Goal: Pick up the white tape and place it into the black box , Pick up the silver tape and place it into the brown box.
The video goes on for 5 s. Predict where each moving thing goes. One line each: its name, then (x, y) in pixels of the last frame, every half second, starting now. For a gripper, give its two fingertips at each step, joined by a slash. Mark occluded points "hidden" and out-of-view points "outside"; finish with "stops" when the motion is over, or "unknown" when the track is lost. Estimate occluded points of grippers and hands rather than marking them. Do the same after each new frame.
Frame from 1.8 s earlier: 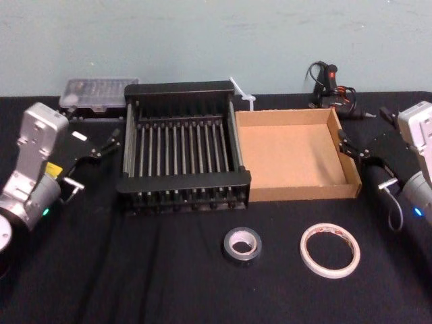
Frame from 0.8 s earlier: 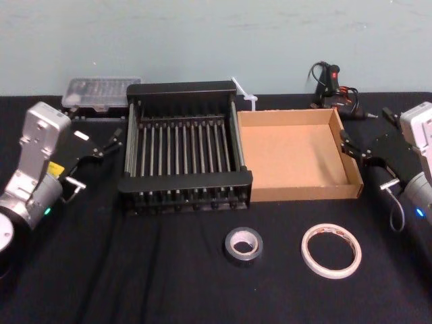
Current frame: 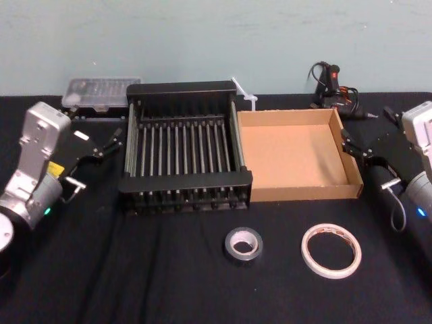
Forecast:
robot's right gripper: (344, 129)/(384, 110) (346, 135)/(385, 116) (339, 167)/(376, 147) (329, 202)/(363, 181) (328, 224)/(359, 203) (326, 233)/(357, 213) (325, 237)/(355, 216) (324, 239)/(354, 218) (324, 239)/(355, 218) (326, 237)/(353, 219) (332, 232)/(346, 223)

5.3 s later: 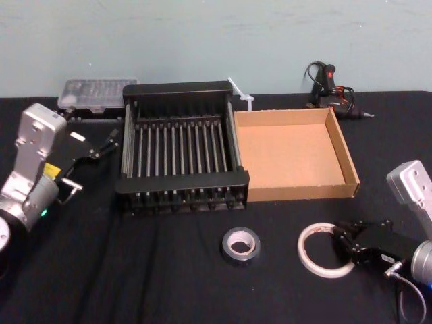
white tape roll: (327, 250) (327, 249) (326, 244) (320, 219) (309, 182) (290, 153) (260, 143) (232, 134) (213, 130) (213, 149) (214, 161)
robot's right gripper: (338, 230)/(343, 226) (340, 230)/(343, 227) (338, 226)/(342, 224) (332, 198)/(336, 195) (324, 163)/(328, 161) (303, 133)/(307, 131) (271, 121)/(275, 119) (243, 113)/(246, 111) (226, 109)/(229, 106) (226, 110)/(230, 106) (219, 115)/(235, 100)

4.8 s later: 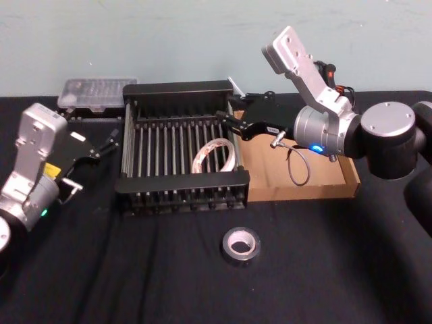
robot's right gripper: (222, 113)/(232, 102) (216, 119)/(238, 96) (216, 121)/(242, 94) (233, 124)/(260, 95) (256, 158)/(282, 126) (252, 206)/(275, 173) (248, 227)/(269, 195) (244, 235)/(265, 204) (243, 240)/(263, 209) stops

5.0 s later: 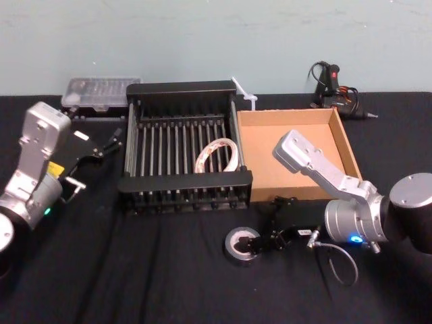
silver tape roll: (243, 246) (243, 246) (248, 243) (250, 242) (251, 241) (264, 214) (284, 175) (296, 156) (295, 161) (295, 170) (295, 170)
robot's right gripper: (240, 240)/(260, 209) (242, 236)/(257, 213) (248, 228)/(254, 220) (250, 226)/(253, 222) (252, 228)/(255, 223) (270, 201)/(274, 196) (296, 155)/(300, 152) (307, 142)/(312, 139) (307, 143)/(311, 140) (299, 146)/(315, 137) (292, 150)/(322, 133)

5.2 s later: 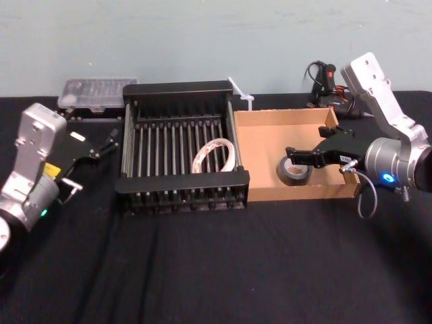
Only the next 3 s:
robot's right gripper: (291, 150)/(323, 133) (303, 130)/(340, 114) (312, 143)/(350, 130) stops

